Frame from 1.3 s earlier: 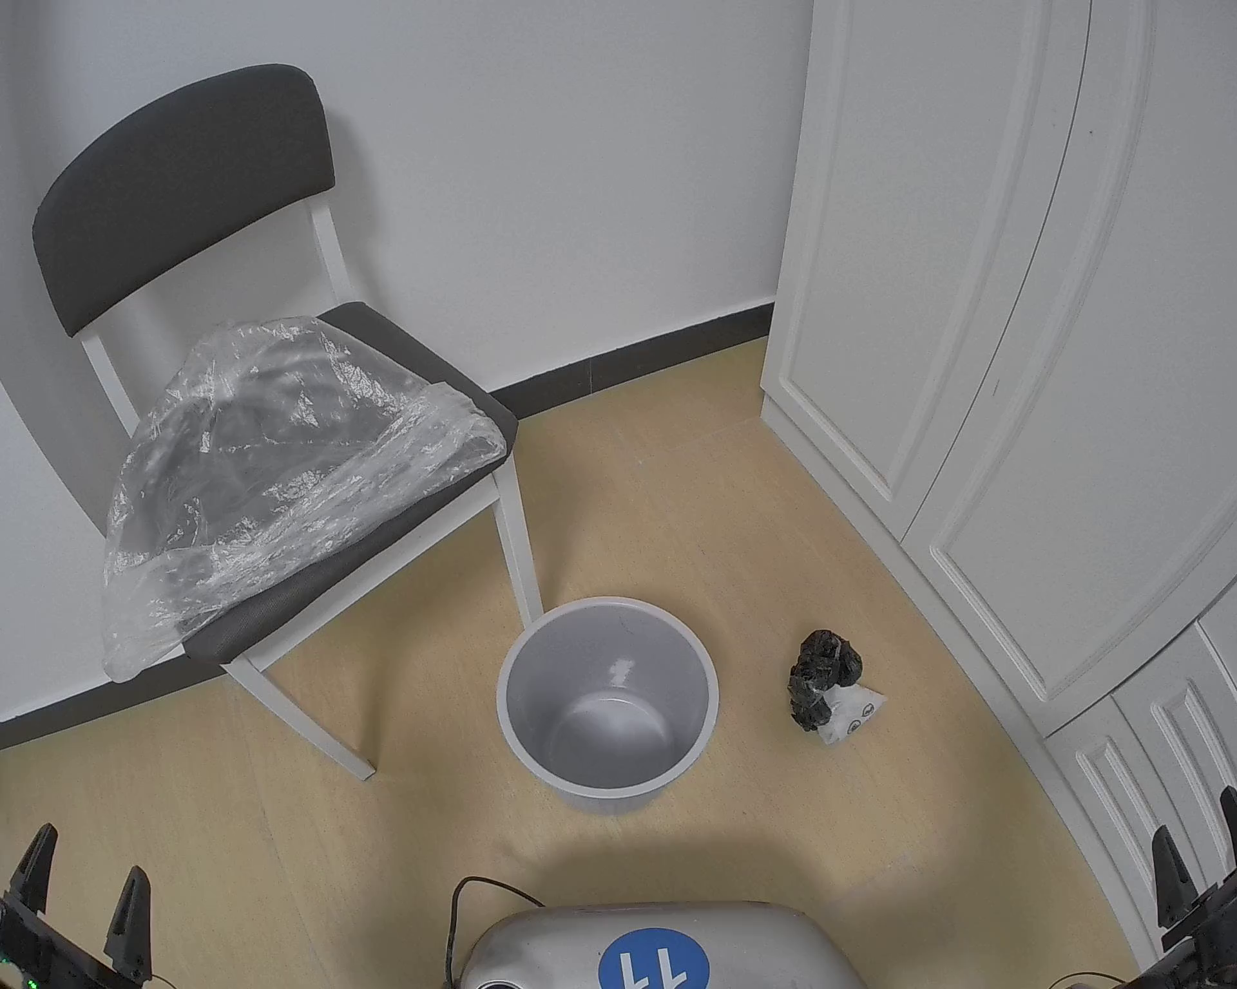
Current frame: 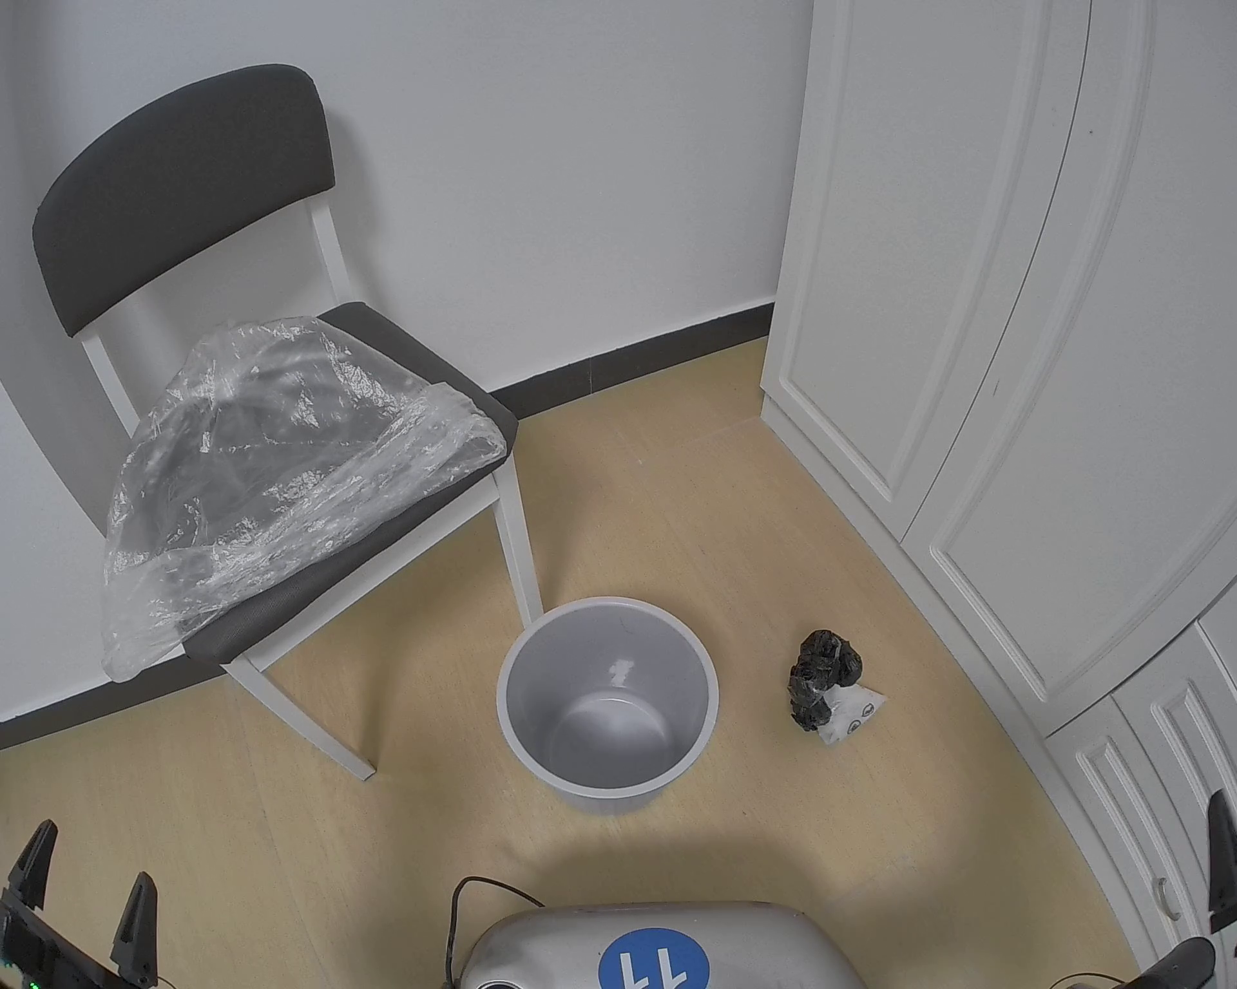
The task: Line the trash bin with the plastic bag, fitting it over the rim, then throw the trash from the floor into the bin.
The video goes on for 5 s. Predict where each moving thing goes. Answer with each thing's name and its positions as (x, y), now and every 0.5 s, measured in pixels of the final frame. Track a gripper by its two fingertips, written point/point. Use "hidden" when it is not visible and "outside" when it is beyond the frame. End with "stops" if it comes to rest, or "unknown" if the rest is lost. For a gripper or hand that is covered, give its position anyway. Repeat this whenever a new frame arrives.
clear plastic bag: (276, 477) (276, 477) (276, 477) (276, 477) (276, 477) (280, 471) (283, 465) (285, 463) (286, 462) (288, 462) (354, 486)
robot's left gripper: (53, 826)/(144, 874) (16, 785)/(98, 854) (20, 680)/(126, 765) (73, 609)/(164, 682) (88, 589)/(170, 654) (85, 535)/(166, 587) (72, 499)/(157, 540) (88, 518)/(172, 559) (94, 518)/(166, 554) (134, 534)/(138, 536) (210, 529)/(216, 531)
robot's right gripper: (1214, 795)/outside outside (1189, 429)/outside (1151, 432)/(1204, 470) (1152, 430)/(1204, 469) (1158, 421)/(1208, 465) (1166, 418)/(1214, 461) (1167, 418)/(1215, 462) (1166, 422)/(1214, 465) (1159, 433)/(1207, 473) (1143, 449)/(1192, 483)

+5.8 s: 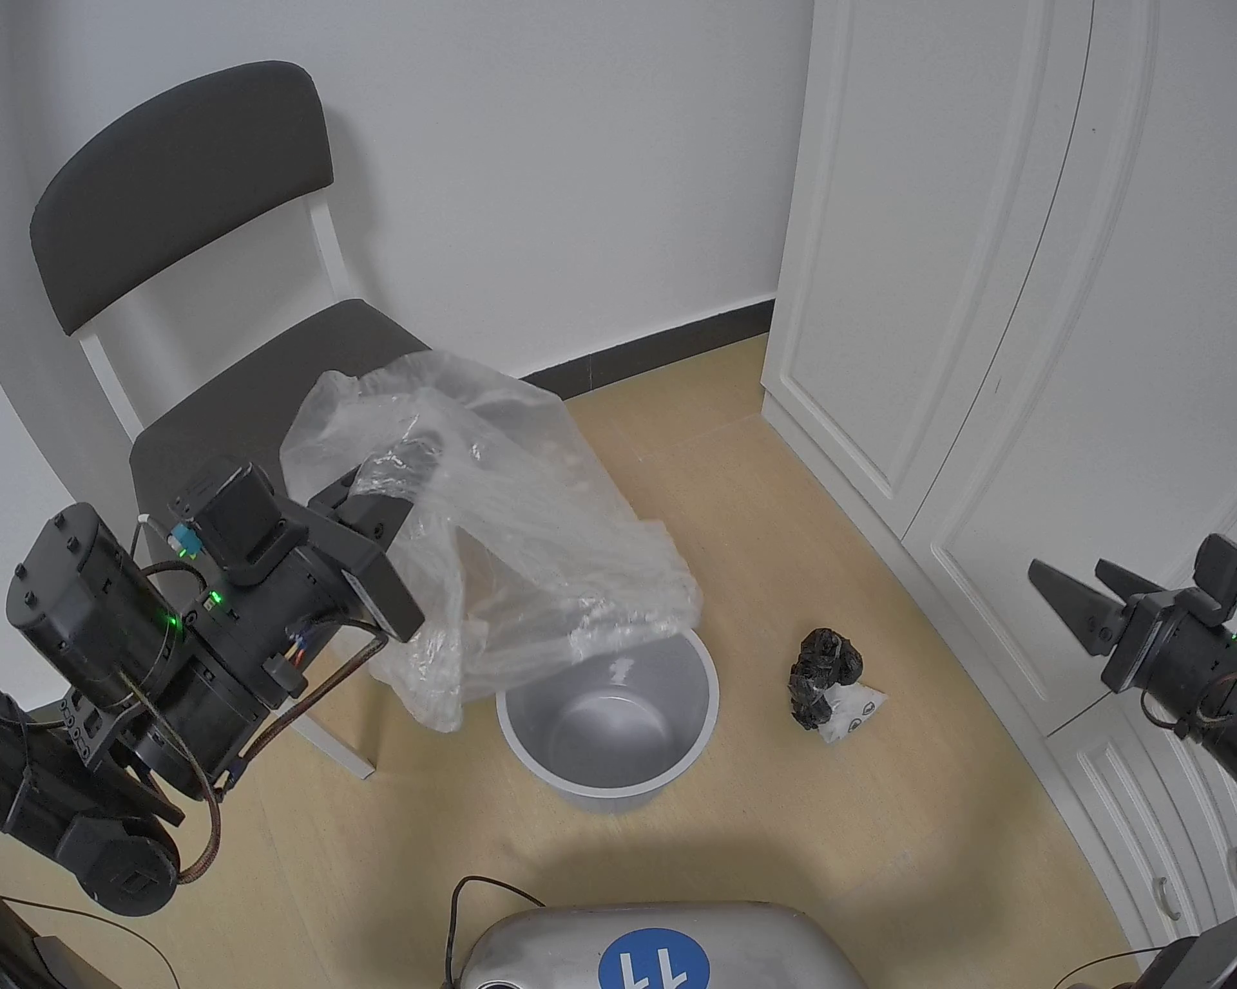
clear plastic bag: (487, 533) (555, 616) (591, 610) (580, 589) (568, 568) (591, 568) (603, 541) (614, 530) (626, 518) (619, 520) (608, 531)
robot's left gripper: (426, 440)/(433, 442) (458, 366)/(466, 366) (484, 339)/(493, 339) (524, 327)/(534, 326) (534, 312)/(544, 311) (533, 304)/(543, 303) (529, 302)/(539, 301) (533, 298)/(543, 297) (566, 303)/(576, 302) (573, 305)/(584, 304) (581, 314)/(592, 314)
robot's right gripper: (1036, 567)/(1099, 565) (906, 692)/(988, 666) (831, 863)/(915, 797) (768, 939)/(846, 858) (658, 902)/(753, 855) (645, 859)/(741, 834) (691, 739)/(785, 739) (758, 658)/(839, 677) (693, 689)/(775, 711) (685, 704)/(765, 728) (687, 698)/(763, 727)

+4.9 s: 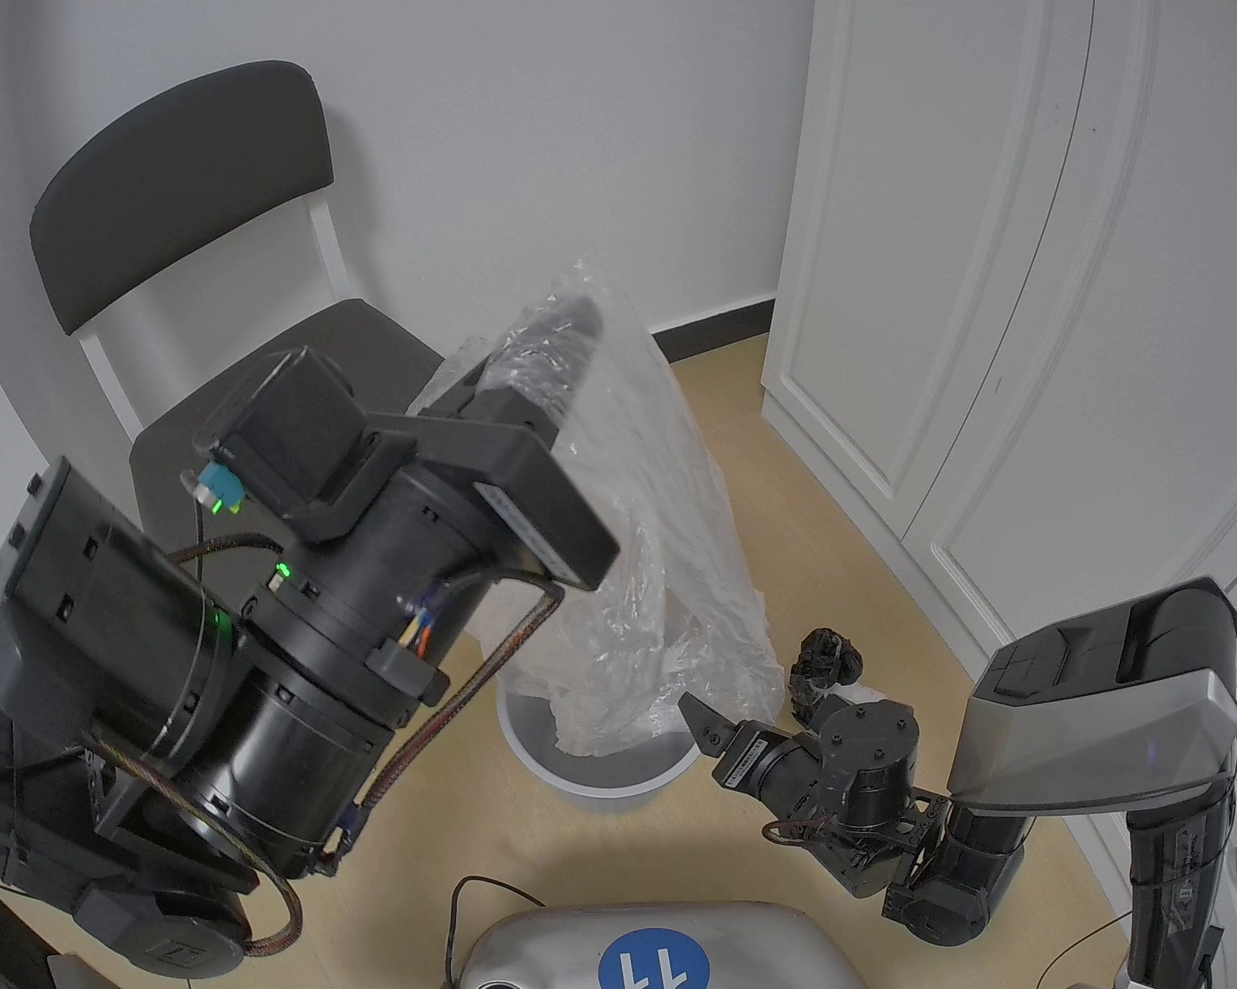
clear plastic bag: (605, 527) (622, 544) (639, 560) (661, 587) (702, 655) (722, 698) (709, 703) (696, 709) (689, 706) stops
robot's left gripper: (578, 313)/(588, 312) (584, 317)/(595, 316) (586, 331)/(597, 330) (554, 425)/(564, 426) (543, 532)/(552, 535) (487, 615)/(494, 619) (411, 625)/(418, 629) (400, 617)/(406, 621) (383, 607)/(389, 610) (366, 603)/(373, 606) (356, 599)/(363, 602)
robot's right gripper: (688, 698)/(764, 727) (684, 700)/(761, 729) (722, 710)/(726, 711) (757, 690)/(762, 690) (836, 711)/(841, 710) (929, 724)/(934, 721) (990, 744)/(995, 740) (1017, 742)/(1022, 738) (1026, 742)/(1030, 739) (1039, 742)/(1043, 738) (1045, 739)/(1049, 735)

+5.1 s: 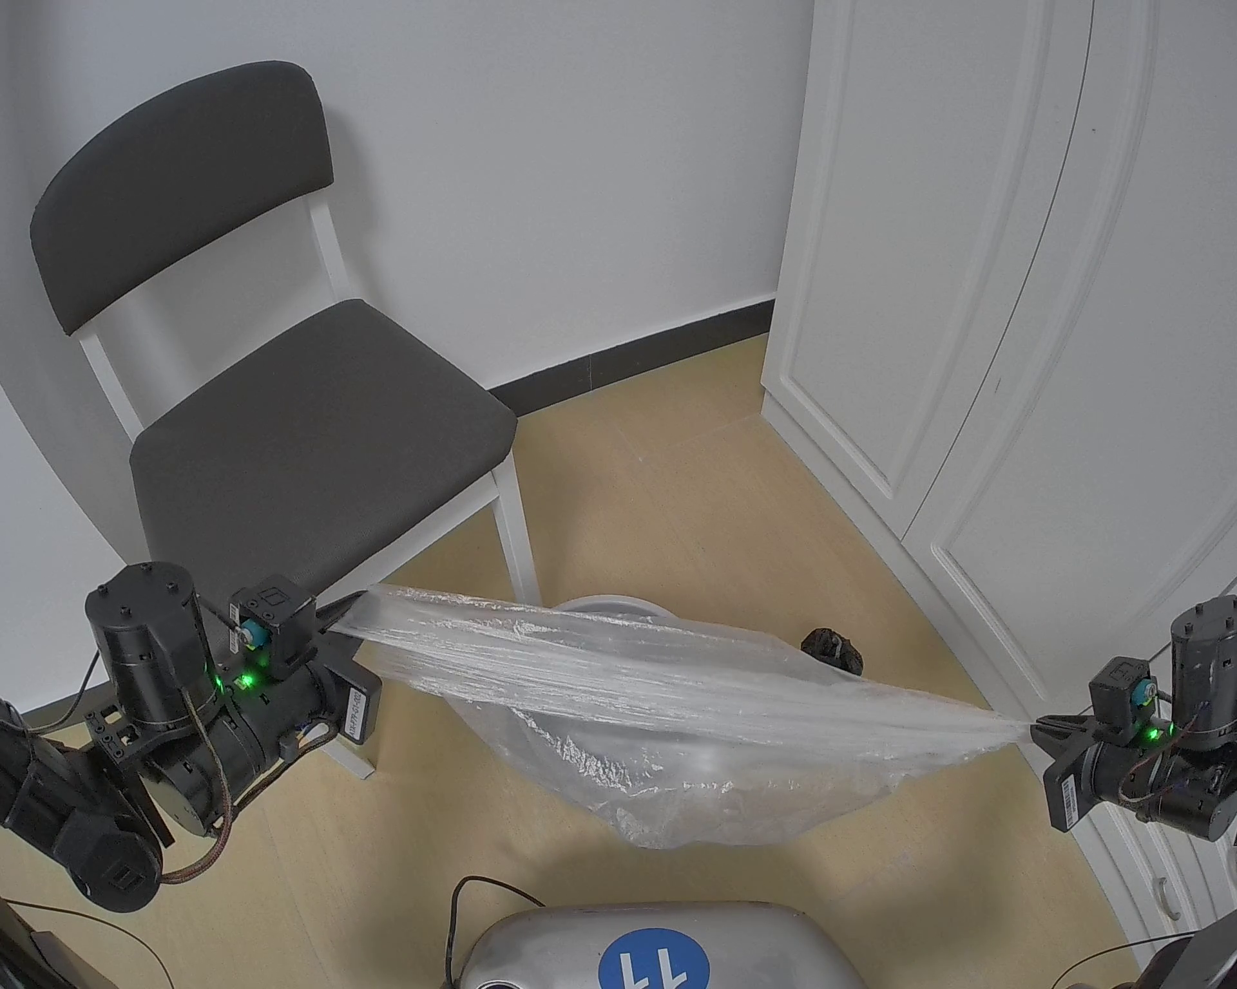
clear plastic bag: (680, 711) (696, 678) (700, 703) (661, 746) (615, 724) (624, 676) (622, 671) (617, 687) (614, 692) (611, 694) (602, 692)
robot's left gripper: (359, 597)/(365, 601) (431, 548)/(439, 552) (528, 617)/(535, 621) (570, 632)/(578, 636) (557, 561)/(564, 563) (549, 535)/(555, 535) (549, 549)/(554, 549) (588, 575)/(593, 575) (595, 603)/(599, 602) (560, 598)/(565, 597) (474, 577)/(479, 576)
robot's right gripper: (1043, 728)/(1048, 724) (1017, 690)/(1021, 686) (929, 674)/(934, 671) (806, 677)/(811, 675) (746, 683)/(750, 681) (752, 619)/(756, 619) (734, 623)/(738, 624) (669, 603)/(673, 604) (651, 641)/(655, 641) (665, 644)/(669, 644) (735, 663)/(739, 661)

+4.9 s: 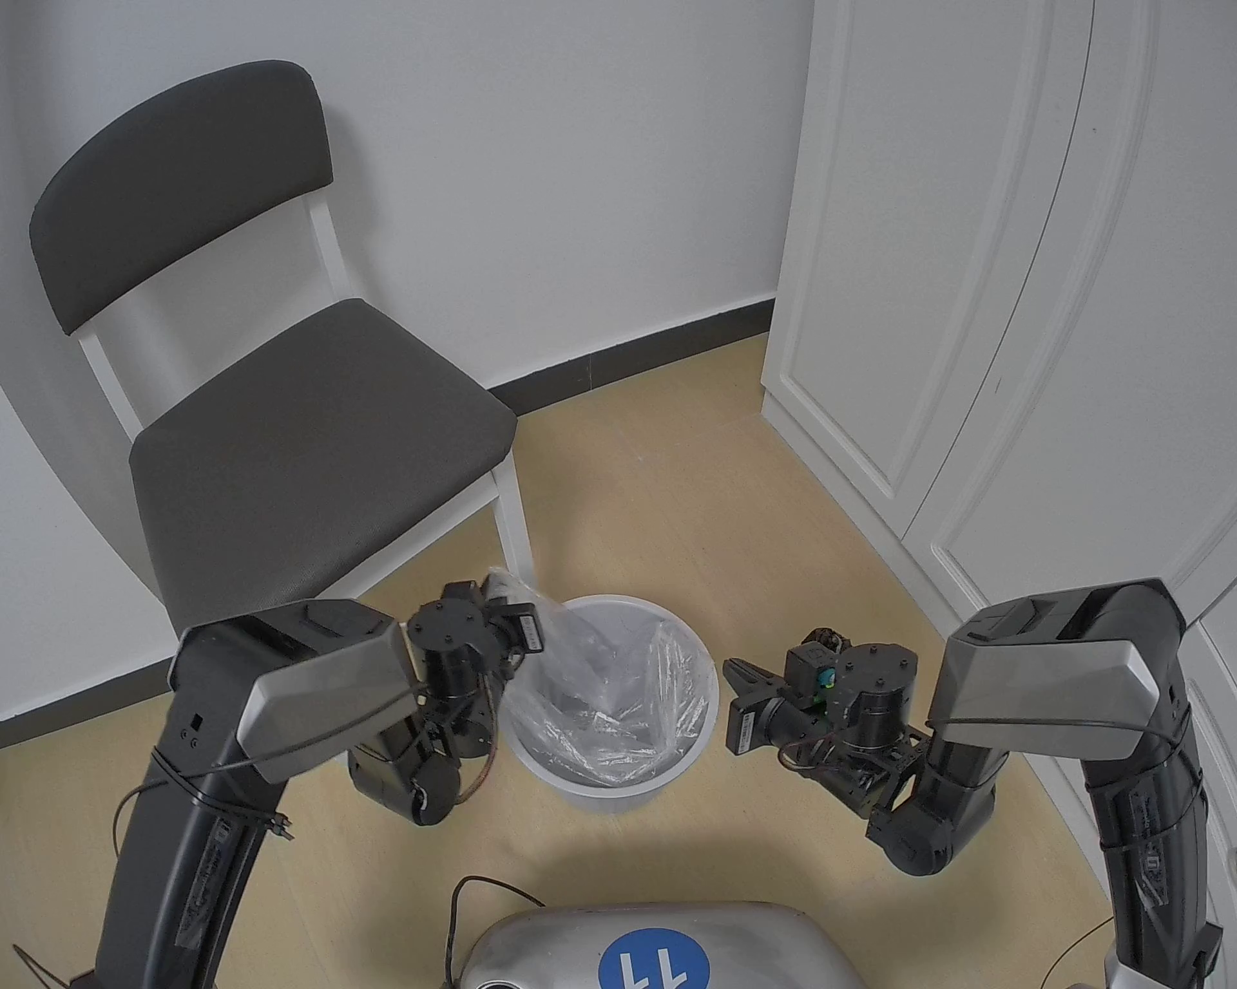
clear plastic bag: (603, 692) (599, 692) (599, 692) (598, 692) (596, 692) (598, 687) (606, 691) (615, 713) (619, 725) (620, 718) (618, 705)
robot's left gripper: (493, 580)/(498, 579) (471, 578)/(476, 577) (471, 580)/(476, 580) (471, 581)/(476, 580) (471, 579)/(476, 579) (467, 578)/(472, 578) (418, 595)/(422, 595) (433, 665)/(437, 666) (429, 678)/(434, 679) (415, 669)/(419, 670) (408, 650)/(413, 651)
robot's right gripper: (726, 666)/(730, 664) (715, 679)/(757, 664) (654, 691)/(746, 673) (632, 686)/(723, 673) (645, 675)/(735, 666) (713, 665)/(717, 665) (783, 703)/(788, 701) (788, 748)/(791, 745) (806, 762)/(809, 759) (826, 761)/(829, 757) (832, 734)/(836, 730)

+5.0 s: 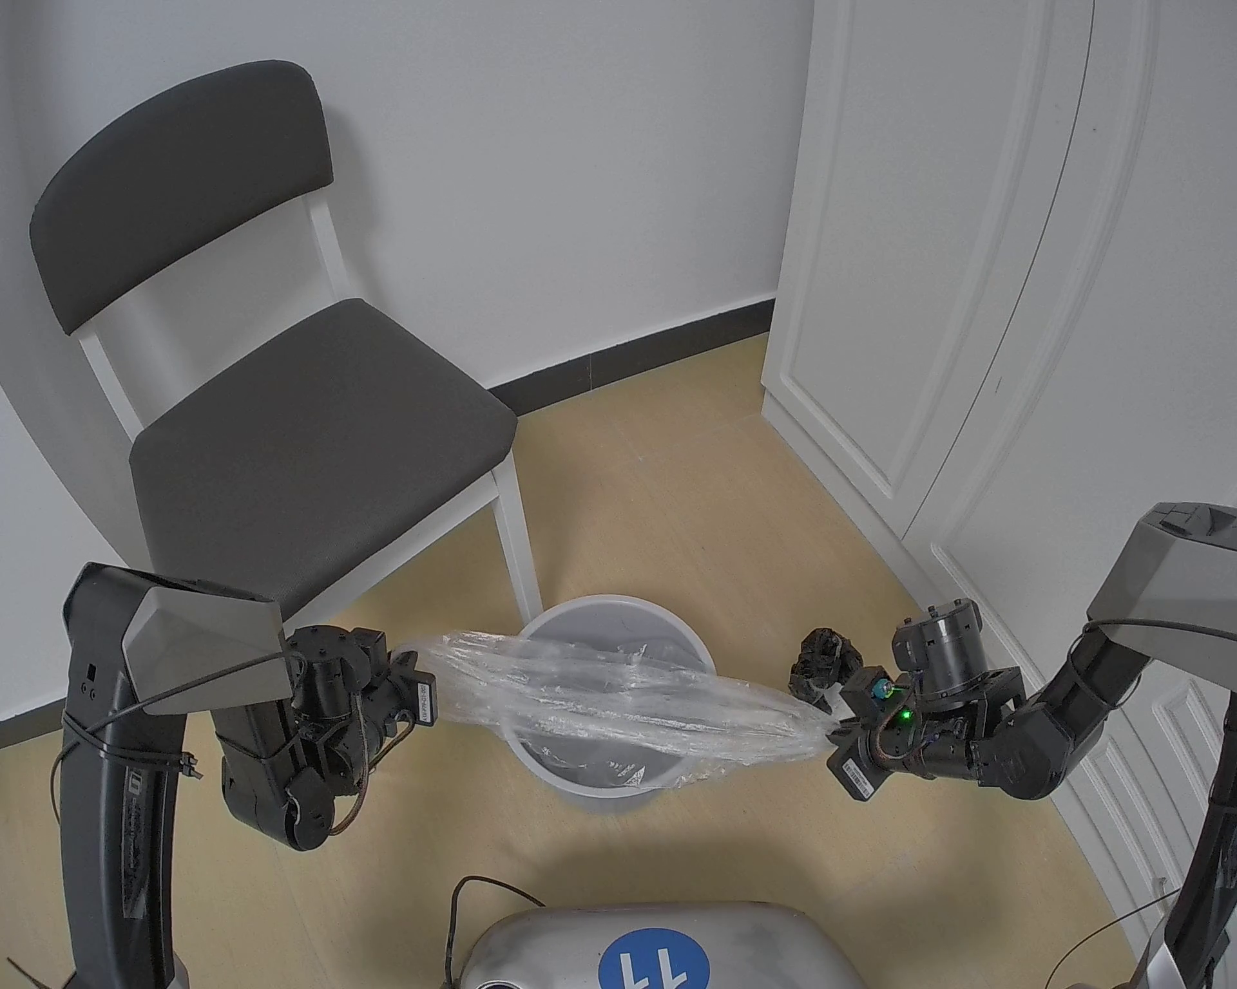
clear plastic bag: (618, 705) (615, 703) (609, 699) (609, 707) (619, 723) (622, 734) (619, 745) (618, 738) (620, 749) stops
robot's left gripper: (408, 650)/(413, 651) (444, 631)/(449, 631) (451, 629)/(456, 629) (457, 648)/(462, 648) (459, 720)/(464, 721) (451, 734)/(455, 735) (446, 753)/(451, 755) (413, 746)/(417, 748) (420, 764)/(425, 766) (423, 773)/(427, 776) (413, 769)/(417, 772)
robot's right gripper: (832, 734)/(836, 730) (807, 645)/(811, 642) (761, 646)/(765, 644) (762, 664)/(766, 662) (804, 733)/(808, 730) (826, 742)/(829, 738) (808, 775)/(811, 771) (835, 774)/(838, 770) (831, 792)/(833, 788) stops

